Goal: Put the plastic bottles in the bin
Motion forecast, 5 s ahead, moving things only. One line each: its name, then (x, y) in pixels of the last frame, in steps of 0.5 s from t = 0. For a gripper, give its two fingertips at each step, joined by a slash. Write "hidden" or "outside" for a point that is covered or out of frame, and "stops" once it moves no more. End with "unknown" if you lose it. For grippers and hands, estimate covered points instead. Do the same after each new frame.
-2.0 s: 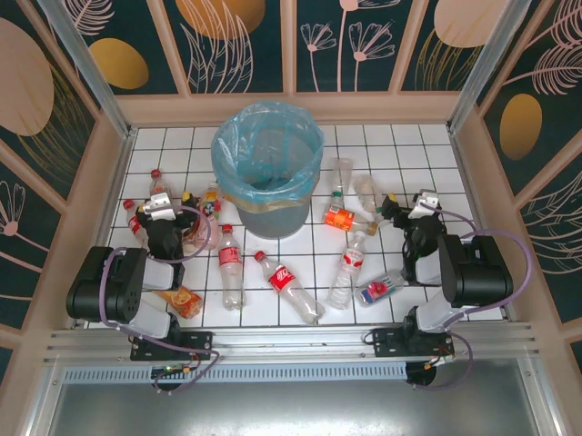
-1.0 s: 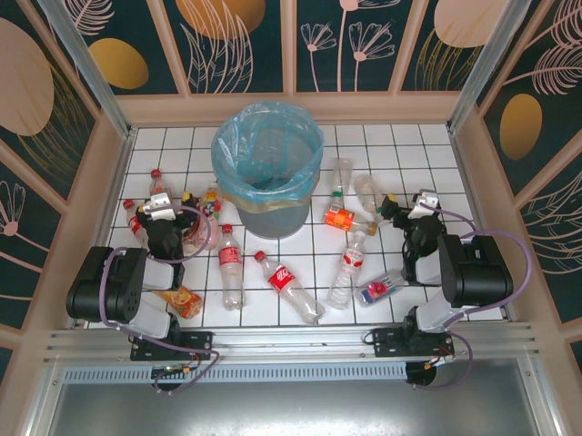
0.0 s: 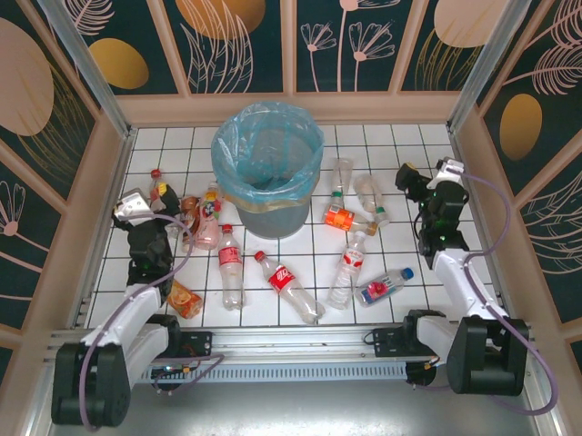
clear cola bottle with red label: (291, 289) (291, 289) (291, 289) (291, 289) (291, 290) (285, 286) (266, 237) (272, 147) (268, 137) (259, 156) (263, 193)
robot's left gripper: (125, 199)/(158, 185) (123, 160)/(157, 151) (166, 159)/(198, 171) (170, 161)/(201, 173) (169, 168)/(200, 178) (161, 159)/(194, 170) (135, 126)/(174, 138) (142, 111)/(176, 117) (171, 147)/(200, 149) stops
robot's right gripper: (408, 165)/(436, 175) (333, 200)/(357, 200) (284, 268)/(307, 253) (278, 289)/(301, 271) (273, 291)/(293, 274) (272, 290)/(285, 277) (244, 235)/(256, 220) (258, 141)/(274, 127) (254, 131)/(268, 117) (241, 150)/(257, 131) (238, 147)/(256, 126)

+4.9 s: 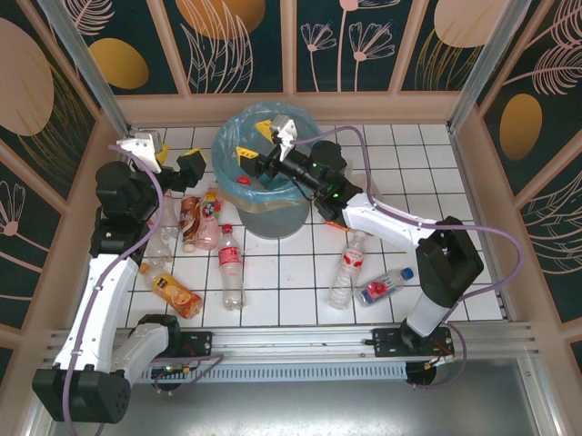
clear water bottle with white cap: (347, 272) (347, 272) (347, 272) (347, 272) (347, 272) (347, 272) (347, 273) (349, 267) (356, 229) (351, 167) (324, 118)
robot's left gripper: (168, 146)/(198, 148) (166, 146)/(196, 148) (183, 128)/(212, 136) (289, 159)/(312, 180) (320, 213)/(337, 235) (319, 210)/(337, 231) (315, 206)/(336, 228) (315, 206)/(336, 228) (311, 193)/(334, 216) (299, 128)/(330, 148) (241, 74)/(272, 80)
robot's right gripper: (238, 148)/(257, 127) (236, 142)/(254, 122) (286, 135)/(314, 126) (370, 212)/(390, 221) (359, 233)/(373, 240) (357, 233)/(370, 240) (351, 233)/(363, 241) (353, 235)/(360, 239) (361, 206)/(368, 209) (370, 110)/(379, 110) (308, 67)/(318, 63)

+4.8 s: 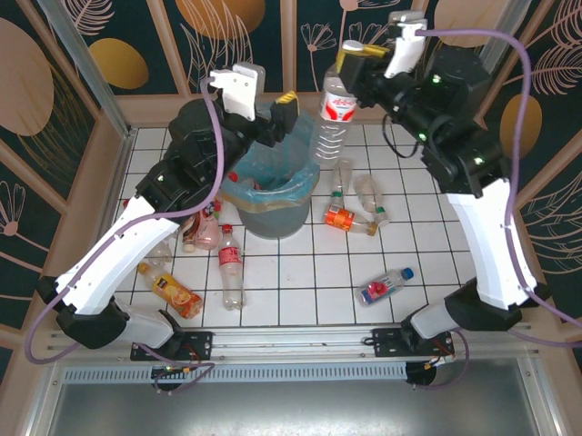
clear water bottle with white cap: (336, 108) (305, 133) (274, 158) (276, 186) (271, 181) stops
pink drink bottle: (208, 221) (208, 221) (208, 221) (208, 221) (208, 221) (208, 221) (208, 220) (209, 217) (211, 214) stops
robot's left gripper: (258, 82)/(291, 93) (231, 102)/(261, 106) (215, 126)/(247, 128) (211, 128)/(245, 131) (208, 132)/(242, 135) (201, 197)/(229, 197) (222, 238)/(240, 237) (218, 234)/(236, 231) (221, 232)/(238, 229) stops
robot's right gripper: (344, 53)/(355, 51) (270, 89)/(279, 85) (259, 129)/(266, 124) (254, 145)/(266, 137) (256, 140)/(269, 130) (273, 123)/(288, 112) (304, 137)/(322, 128) (309, 143)/(328, 135) (306, 149)/(324, 142) (305, 152)/(323, 145) (305, 154)/(323, 147)

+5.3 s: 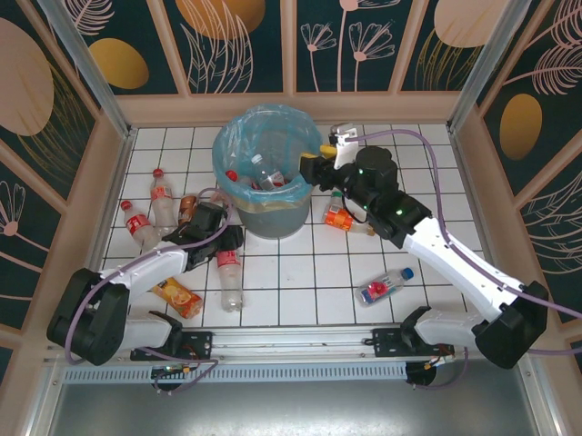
clear cola bottle with red label: (229, 270) (230, 267) (229, 270) (227, 268) (226, 267) (224, 265) (211, 256) (185, 224) (161, 156) (188, 105) (221, 130)
robot's left gripper: (220, 236)/(237, 234) (220, 236)/(237, 234) (221, 234)/(240, 231) (222, 232)/(238, 230) (225, 231)/(234, 230) (217, 222)/(225, 221) (202, 217)/(209, 216) (154, 184)/(164, 181) (109, 96)/(122, 92) (155, 38)/(167, 37) (248, 71)/(258, 72)
robot's right gripper: (302, 155)/(320, 149) (298, 159)/(316, 152) (296, 161)/(313, 155) (294, 163)/(311, 156) (293, 163)/(310, 157) (294, 164)/(311, 158) (293, 165)/(310, 158) (293, 165)/(310, 158) (303, 154)/(321, 147) (308, 151)/(327, 144) (309, 152)/(328, 145)

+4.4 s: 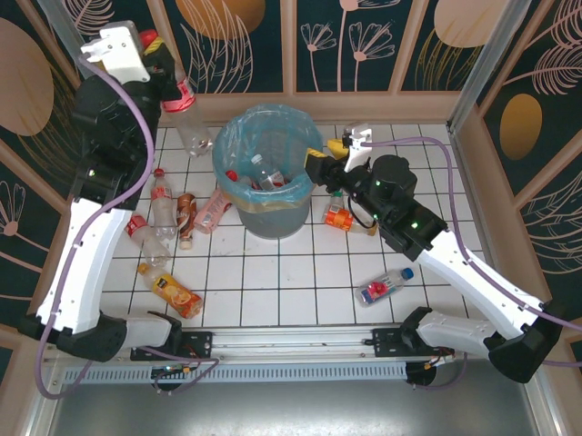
clear cola bottle with red label: (181, 100) (214, 125) (248, 150) (266, 168) (276, 181) hidden hidden (272, 181) stops
robot's left gripper: (142, 43)/(155, 41) (237, 58)/(248, 59) (259, 120)/(267, 122) (254, 122)/(264, 125) (245, 122)/(262, 128) (230, 116)/(248, 120) (167, 177)/(185, 173) (137, 210)/(157, 200) (119, 202)/(134, 190) (96, 205)/(109, 193) (104, 209)/(117, 199)
robot's right gripper: (309, 151)/(328, 143) (308, 152)/(327, 145) (310, 156)/(330, 149) (308, 157)/(328, 150) (306, 158)/(326, 151) (300, 161)/(320, 153) (216, 205)/(233, 187) (185, 242)/(198, 223) (191, 243)/(205, 223) (179, 258)/(190, 238) (181, 261)/(192, 241)

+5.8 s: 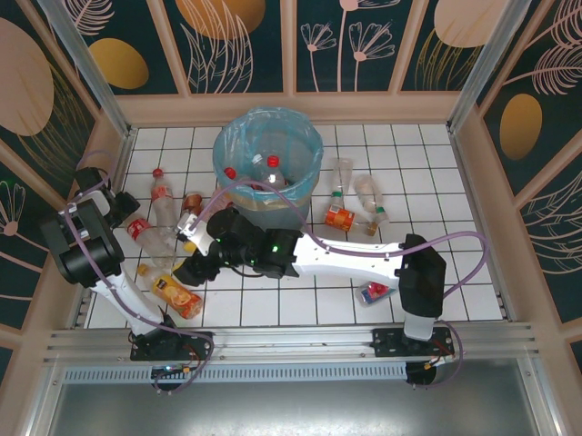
clear cola bottle with red label: (148, 238) (142, 225) (140, 205) (159, 156) (213, 117) (274, 132) (279, 145) (284, 158) stops
robot's left gripper: (121, 216)/(132, 207) (124, 211)/(131, 205) (97, 172)/(104, 166) (72, 79)/(83, 74) (214, 34)/(224, 34) (271, 72)/(280, 74) (280, 100)/(288, 103) (277, 112)/(291, 116) (273, 105)/(288, 110) (262, 98)/(277, 102) (164, 127)/(182, 122)
robot's right gripper: (175, 270)/(186, 250) (175, 270)/(186, 250) (185, 239)/(200, 218) (237, 183)/(259, 165) (269, 170)/(292, 155) (279, 174)/(302, 160) (273, 176)/(296, 163) (272, 177)/(295, 163) (272, 177)/(295, 164) (270, 179)/(292, 167) (242, 188)/(263, 174)

